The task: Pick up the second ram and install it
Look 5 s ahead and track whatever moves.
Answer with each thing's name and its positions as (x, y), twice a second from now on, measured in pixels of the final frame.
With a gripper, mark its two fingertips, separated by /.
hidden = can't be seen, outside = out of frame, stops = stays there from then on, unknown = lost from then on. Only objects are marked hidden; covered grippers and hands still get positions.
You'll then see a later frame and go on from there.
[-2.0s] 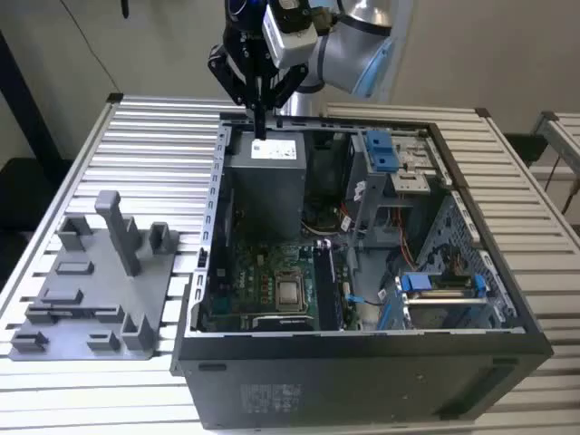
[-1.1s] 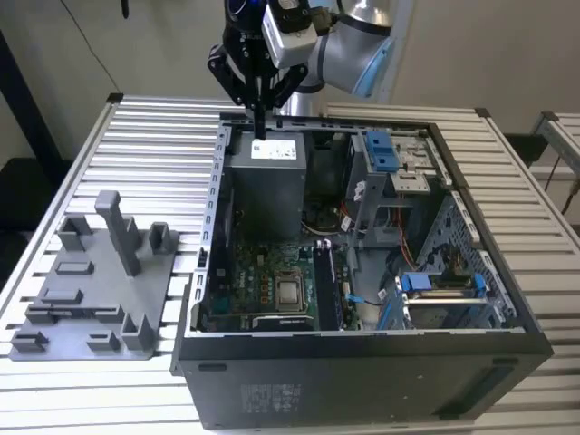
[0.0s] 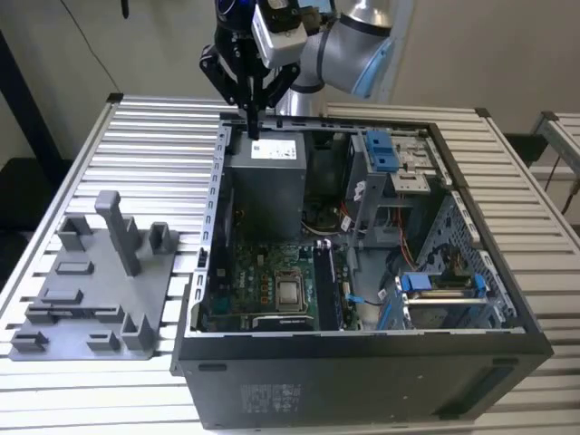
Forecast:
black robot gripper: (251, 139)/(256, 139) (246, 139)/(252, 139) (242, 139)/(248, 139) (238, 139)/(244, 139) (234, 139)/(240, 139) (227, 138)/(234, 138) (222, 138)/(228, 138) (218, 138)/(224, 138) (213, 138)/(219, 138) (207, 138)/(213, 138) (201, 138)/(207, 138)

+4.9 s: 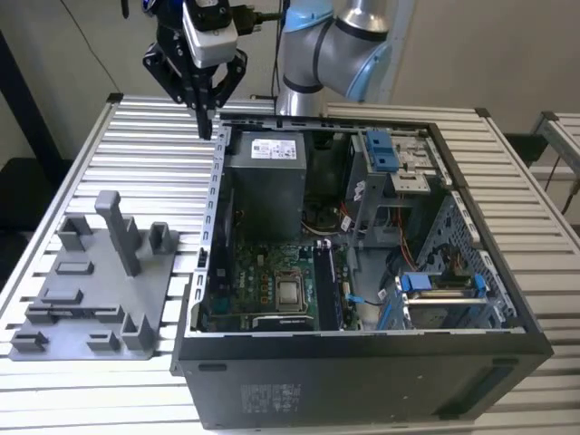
black robot gripper: (202, 138)/(208, 138) (195, 138)/(202, 138) (189, 138)/(195, 138) (183, 138)/(189, 138) (177, 138)/(183, 138) (170, 138)/(177, 138) (162, 138)/(168, 138) (150, 138)/(157, 138) (137, 139)/(143, 139) (129, 139)/(135, 139) (121, 139)/(127, 139)

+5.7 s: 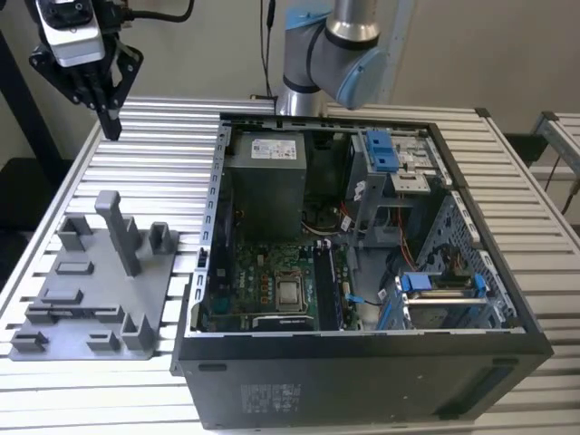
black robot gripper: (110, 139)/(116, 139) (102, 138)/(108, 138) (94, 138)/(101, 138) (87, 138)/(94, 138) (82, 138)/(88, 138) (76, 138)/(83, 138) (68, 138)/(75, 138) (60, 138)/(66, 138) (52, 138)/(58, 138) (48, 138)/(54, 138) (46, 139)/(53, 139)

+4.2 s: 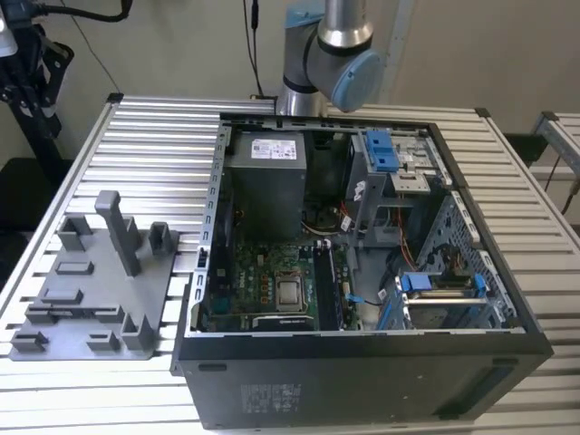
black robot gripper: (48, 138)/(54, 138) (47, 138)/(54, 138) (46, 140)/(52, 140) (43, 144)/(50, 144) (38, 153)/(44, 153) (33, 162)/(39, 162) (27, 170)/(34, 170) (19, 183)/(25, 183) (11, 195)/(18, 195) (10, 198)/(16, 198) (9, 199)/(15, 199)

